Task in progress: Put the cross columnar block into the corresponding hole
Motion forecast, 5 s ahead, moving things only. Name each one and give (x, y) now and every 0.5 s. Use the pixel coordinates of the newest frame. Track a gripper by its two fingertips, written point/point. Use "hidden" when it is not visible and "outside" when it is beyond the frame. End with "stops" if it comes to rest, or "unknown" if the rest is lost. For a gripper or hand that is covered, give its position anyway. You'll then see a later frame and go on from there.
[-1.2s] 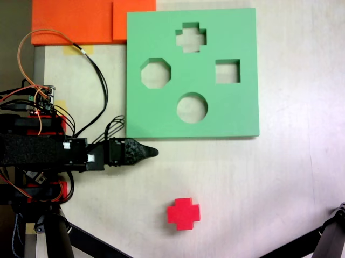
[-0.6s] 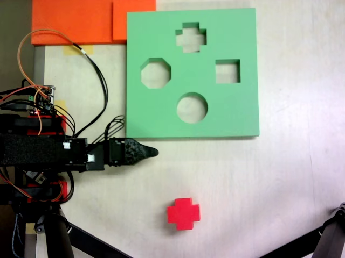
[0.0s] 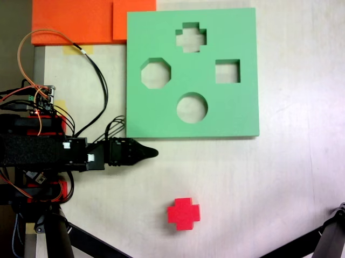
red cross-shaped block: (184, 214) (184, 214) (184, 214) (184, 214) (184, 214) (184, 214) (183, 213) (177, 211) (174, 186) (176, 134) (182, 73)
black robot gripper: (156, 153)/(158, 153) (141, 174)/(138, 202) (135, 177)/(134, 212) (141, 184)/(141, 225) (161, 191)/(162, 234) (182, 198)/(182, 242) (181, 197)/(181, 232) (175, 196)/(174, 226) (168, 171)/(167, 202) (168, 119)/(167, 149) (174, 60)/(172, 89)

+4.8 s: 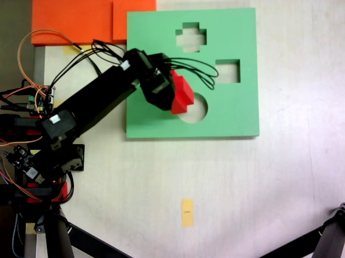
red cross-shaped block: (177, 92) (189, 46) (188, 35) (190, 34) stops
black robot gripper: (169, 77)/(168, 108) (181, 34)/(178, 61) (180, 24)/(177, 51) (181, 23)/(179, 50) (187, 22)/(186, 49) (184, 22)/(186, 67) (162, 49)/(187, 86) (147, 137)/(159, 149) (156, 164)/(159, 165) (155, 157)/(157, 157) (155, 157)/(157, 157)

